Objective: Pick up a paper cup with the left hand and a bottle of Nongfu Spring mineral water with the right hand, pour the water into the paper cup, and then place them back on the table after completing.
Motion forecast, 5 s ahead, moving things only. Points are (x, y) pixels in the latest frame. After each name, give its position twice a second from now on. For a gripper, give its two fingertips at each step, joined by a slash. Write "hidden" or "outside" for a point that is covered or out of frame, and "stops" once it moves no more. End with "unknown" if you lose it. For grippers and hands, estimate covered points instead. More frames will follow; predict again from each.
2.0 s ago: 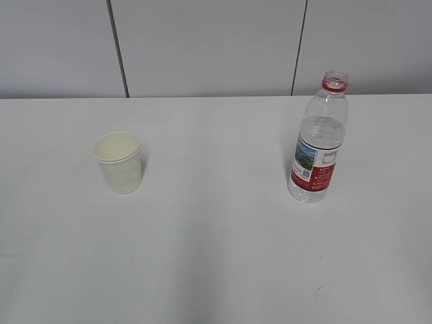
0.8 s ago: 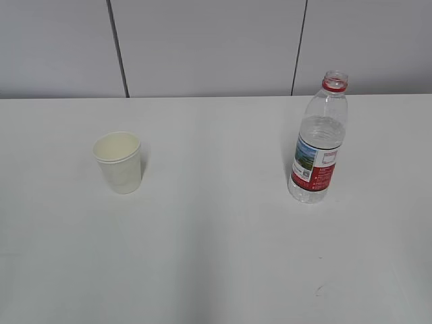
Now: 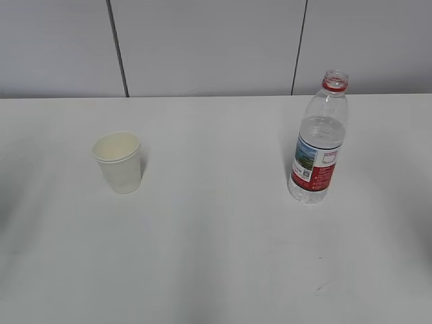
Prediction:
robot's left gripper: outside outside outside (13, 149)/(28, 151) (34, 178)/(48, 181) (46, 177)/(80, 188) (78, 161)/(109, 173) (105, 165)/(134, 175) (116, 163)/(143, 171) (117, 164)/(138, 169) (119, 164)/(139, 170)
robot's right gripper: outside outside outside (430, 82)/outside (423, 80)/outside (423, 70)/outside (425, 62)/outside (425, 59)/outside (425, 59)/outside (406, 83)/outside (364, 118)/(402, 106)

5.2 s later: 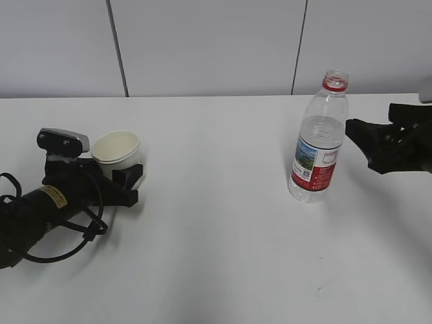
clear water bottle with red label: (319, 140) (319, 140) (319, 140) (319, 140) (319, 140) (317, 138) (314, 135) (313, 133) (313, 133) (313, 132) (315, 130)
robot's right gripper: (350, 127)/(386, 113) (336, 136)/(369, 124) (328, 141)/(360, 130) (324, 145)/(354, 134) (318, 158)/(348, 150) (307, 170)/(334, 163) (297, 163)/(322, 155) (297, 162)/(322, 154) (296, 163)/(323, 154) (295, 159)/(324, 150) (287, 152)/(314, 142)

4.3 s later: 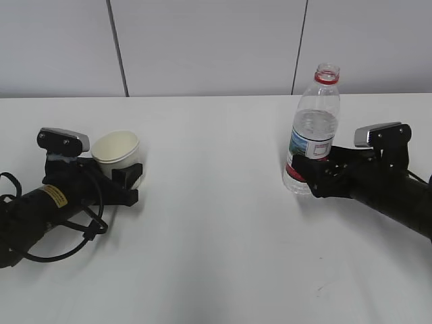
white paper cup: (119, 161) (119, 161) (120, 161) (122, 161) (128, 165) (150, 169) (173, 166) (184, 162) (191, 154) (198, 152) (205, 150)
clear water bottle with red label: (313, 133) (314, 131) (316, 129) (317, 128) (314, 130) (314, 130) (288, 126) (269, 122) (262, 113) (266, 98) (268, 92)
robot's left gripper: (119, 164)/(138, 169) (119, 164)/(138, 169) (119, 164)/(138, 169) (123, 165)/(141, 171) (129, 167)/(145, 173) (151, 169)/(166, 178) (182, 166)/(196, 176) (187, 165)/(201, 175) (195, 156)/(209, 166) (204, 153)/(217, 164) (207, 151)/(220, 162)
robot's right gripper: (296, 163)/(324, 154) (291, 153)/(319, 143) (288, 151)/(311, 142) (293, 148)/(312, 141) (291, 150)/(310, 142) (294, 152)/(313, 142) (267, 151)/(285, 136) (261, 145)/(276, 126) (260, 134)/(271, 111) (265, 117)/(273, 92) (270, 110)/(274, 84)

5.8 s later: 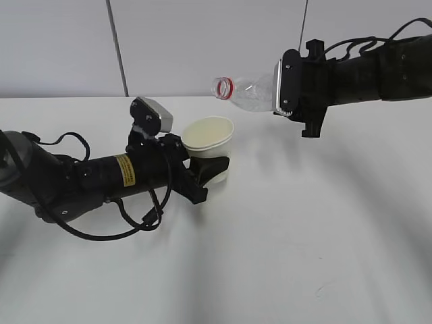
robot's right gripper: (277, 110)/(278, 83) (280, 110)/(279, 84) (284, 102)/(282, 76) (286, 103)/(283, 77) (282, 99)/(278, 73) (282, 99)/(277, 74) (284, 99)/(279, 73) stops

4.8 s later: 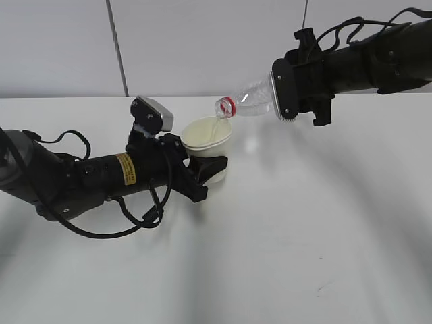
white paper cup: (207, 149) (207, 149) (207, 150) (207, 150) (207, 150) (206, 149) (204, 147) (197, 142) (181, 135) (157, 128) (146, 128)
clear water bottle with red label: (273, 92) (274, 92) (274, 92) (274, 92) (273, 89) (271, 87) (265, 83) (259, 77) (263, 71) stops
robot's left gripper: (210, 151)/(223, 162) (210, 151)/(223, 162) (210, 151)/(223, 162) (210, 151)/(223, 162) (210, 151)/(223, 162) (209, 151)/(223, 162) (207, 149)/(221, 159) (198, 143)/(212, 151) (185, 138)/(199, 146) (161, 131)/(175, 137) (143, 126)/(157, 133)
robot's right gripper: (286, 98)/(280, 73) (286, 98)/(280, 74) (286, 98)/(280, 73) (286, 98)/(280, 73) (286, 94)/(280, 69) (283, 95)/(278, 69) (275, 98)/(274, 72) (265, 100)/(272, 76) (257, 99)/(270, 82) (254, 95)/(270, 80) (248, 102)/(264, 90)

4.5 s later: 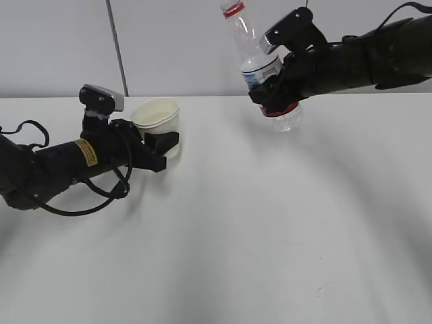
white paper cup: (157, 128) (146, 128) (135, 128) (126, 130) (128, 137) stops
clear water bottle with red label: (263, 68) (262, 70) (262, 72) (261, 74) (260, 80) (261, 89) (267, 97) (272, 100) (274, 103) stops
robot's left gripper: (162, 131)/(176, 137) (143, 127)/(158, 133) (132, 127)/(147, 133) (128, 131)/(144, 137) (130, 140)/(145, 145) stops
robot's right gripper: (254, 96)/(270, 80) (248, 102)/(264, 90) (248, 98)/(265, 88) (248, 98)/(265, 88) (247, 99)/(264, 90) (252, 109)/(268, 102) (254, 120)/(268, 112) (257, 122)/(272, 113) (256, 125)/(271, 118) stops

